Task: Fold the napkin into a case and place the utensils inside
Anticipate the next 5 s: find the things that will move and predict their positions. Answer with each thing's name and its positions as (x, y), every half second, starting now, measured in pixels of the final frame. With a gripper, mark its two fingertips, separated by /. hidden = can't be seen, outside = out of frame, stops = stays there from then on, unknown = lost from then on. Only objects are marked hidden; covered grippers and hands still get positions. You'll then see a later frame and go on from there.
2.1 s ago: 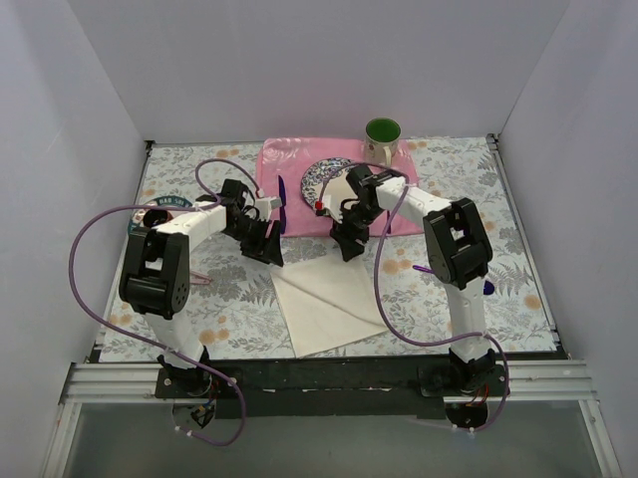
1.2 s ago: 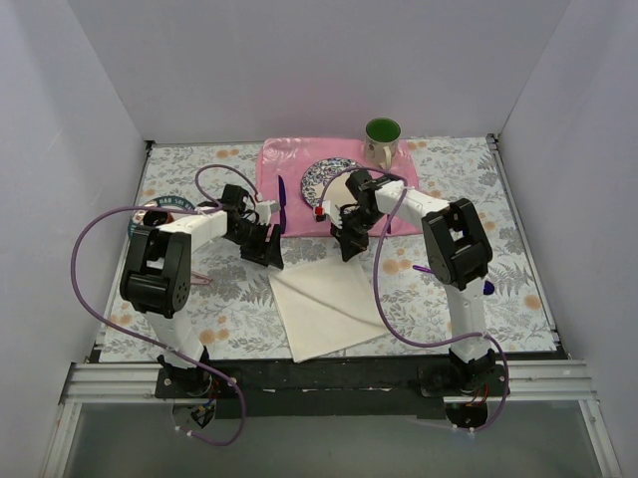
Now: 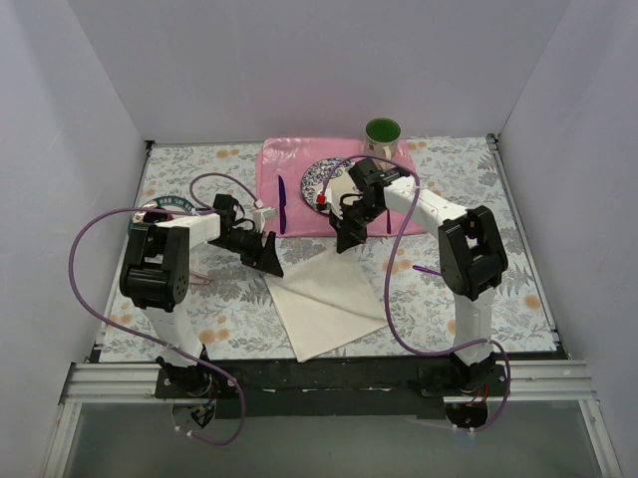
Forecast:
white cloth napkin: (325, 304) (326, 305) (318, 262) (307, 203) (308, 224) (310, 252) (310, 278) stops
robot's left gripper: (273, 272)/(283, 275) (274, 278)/(279, 279) (275, 278)/(276, 279) (261, 188)/(263, 190) (263, 227)/(265, 229) (272, 275)/(273, 277) (277, 301)/(280, 324) (271, 283)/(277, 295) (278, 278)/(285, 295) (330, 302)/(332, 319) (339, 308)/(341, 321)
robot's right gripper: (338, 250)/(338, 250) (337, 251)/(337, 251) (337, 250)/(337, 250) (333, 180)/(333, 180) (338, 224)/(338, 224) (344, 272)/(344, 272) (352, 314)/(345, 300) (350, 262)/(353, 254) (360, 274)/(365, 271) (370, 289)/(373, 290) (371, 295)/(372, 295)

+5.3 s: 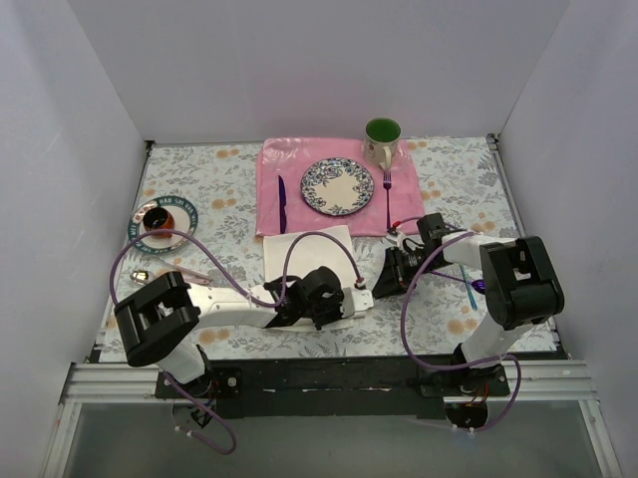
robot's left gripper: (339, 312)/(340, 316) (332, 303)/(333, 305) (333, 296)/(333, 298) (334, 289)/(335, 291) (332, 295)/(333, 297) (329, 299)/(330, 301) (326, 308)/(327, 310) (323, 316)/(325, 321) (317, 286)/(323, 301) (284, 301)/(291, 323) (284, 310)/(287, 333)
robot's right gripper: (371, 294)/(374, 296) (373, 299)/(374, 299) (360, 300)/(360, 300) (353, 301)/(353, 301) (345, 301)/(345, 301) (346, 300)/(346, 300) (345, 303)/(345, 303) (345, 302)/(345, 302) (352, 274)/(352, 274) (344, 273)/(346, 272) (330, 296)/(331, 295)

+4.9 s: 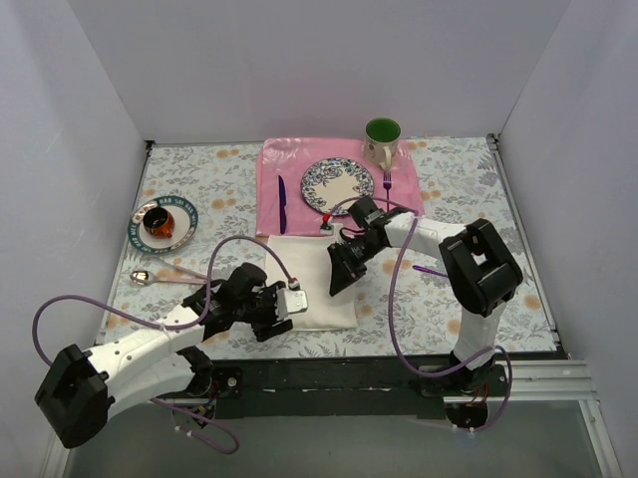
robot's left gripper: (282, 309)/(285, 331) (293, 318)/(294, 336) (296, 327)/(296, 329) (303, 325)/(303, 328) (306, 307)/(310, 327) (267, 247)/(281, 251) (258, 255)/(272, 253) (263, 255)/(273, 254) (266, 254)/(273, 253) (274, 254)/(275, 253) (270, 260)/(272, 260)
robot's right gripper: (331, 293)/(331, 293) (332, 302)/(333, 302) (334, 304)/(334, 303) (336, 305)/(336, 305) (328, 278)/(329, 277) (341, 242)/(350, 237) (348, 246)/(358, 244) (343, 247)/(349, 247) (342, 244)/(344, 243) (342, 239)/(342, 239) (343, 238)/(343, 238)

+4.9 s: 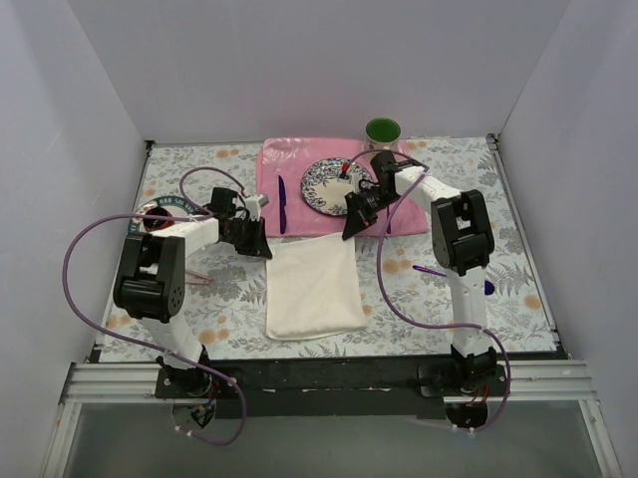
robot's left gripper: (271, 256)/(272, 256) (263, 259)/(277, 264) (270, 249)/(279, 262) (273, 243)/(279, 258) (273, 252)/(278, 269) (276, 256)/(279, 271) (277, 263)/(278, 268) (278, 255)/(279, 258) (277, 250)/(279, 258) (273, 249)/(276, 259) (269, 247)/(275, 261)
robot's right gripper: (343, 238)/(343, 238) (344, 242)/(344, 242) (342, 248)/(342, 248) (340, 254)/(340, 254) (338, 277)/(338, 277) (336, 283)/(336, 283) (340, 275)/(337, 260) (345, 256)/(344, 237) (350, 260)/(351, 242) (348, 254)/(350, 237) (348, 263)/(350, 249)

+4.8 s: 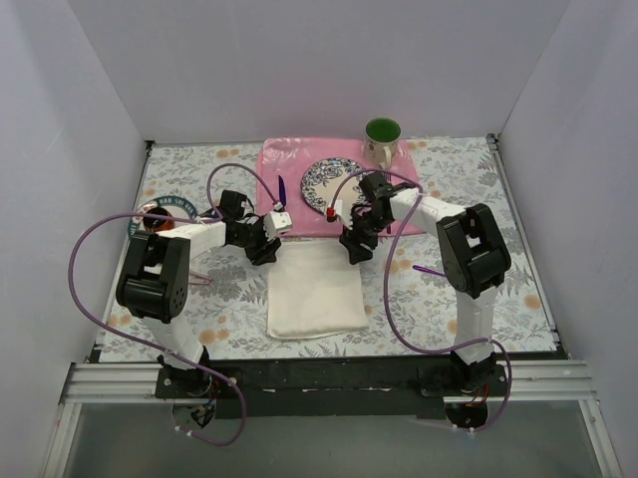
white cloth napkin: (316, 291) (316, 291) (316, 291) (316, 290) (315, 289) (314, 288) (314, 288) (314, 288) (315, 292) (318, 300) (319, 308)
robot's left gripper: (272, 247)/(276, 260) (267, 240)/(275, 254) (262, 250)/(275, 256) (262, 259)/(274, 262) (269, 256)/(274, 258) (272, 253)/(274, 254) (272, 253)/(274, 254) (273, 253)/(276, 253) (271, 260)/(273, 261) (269, 262)/(271, 264) (272, 281)/(272, 284)
robot's right gripper: (350, 263)/(351, 249) (343, 256)/(346, 242) (343, 262)/(352, 254) (345, 257)/(355, 252) (341, 256)/(349, 252) (346, 251)/(356, 246) (343, 250)/(354, 244) (341, 252)/(344, 250) (342, 251)/(342, 251) (343, 258)/(343, 258) (347, 271)/(347, 271)

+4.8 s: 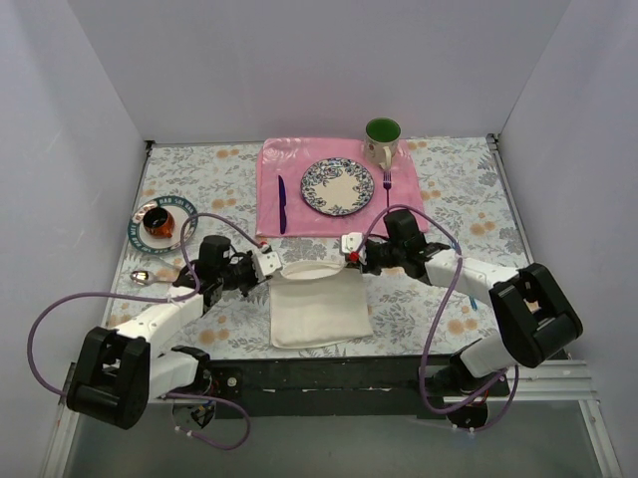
robot's left gripper: (270, 274)/(271, 277) (275, 294)/(275, 297) (273, 294)/(274, 304) (284, 288)/(286, 296) (283, 299)/(284, 307) (284, 300)/(285, 307) (285, 300)/(286, 307) (285, 300)/(286, 307) (284, 300)/(285, 308) (293, 291)/(294, 299) (292, 304)/(293, 308)
robot's right gripper: (344, 264)/(344, 264) (349, 282)/(349, 282) (350, 290)/(350, 290) (351, 294)/(351, 294) (357, 302)/(352, 291) (352, 280)/(349, 265) (352, 290)/(352, 281) (355, 290)/(355, 284) (356, 287)/(356, 287) (357, 298)/(357, 298) (359, 298)/(359, 298)

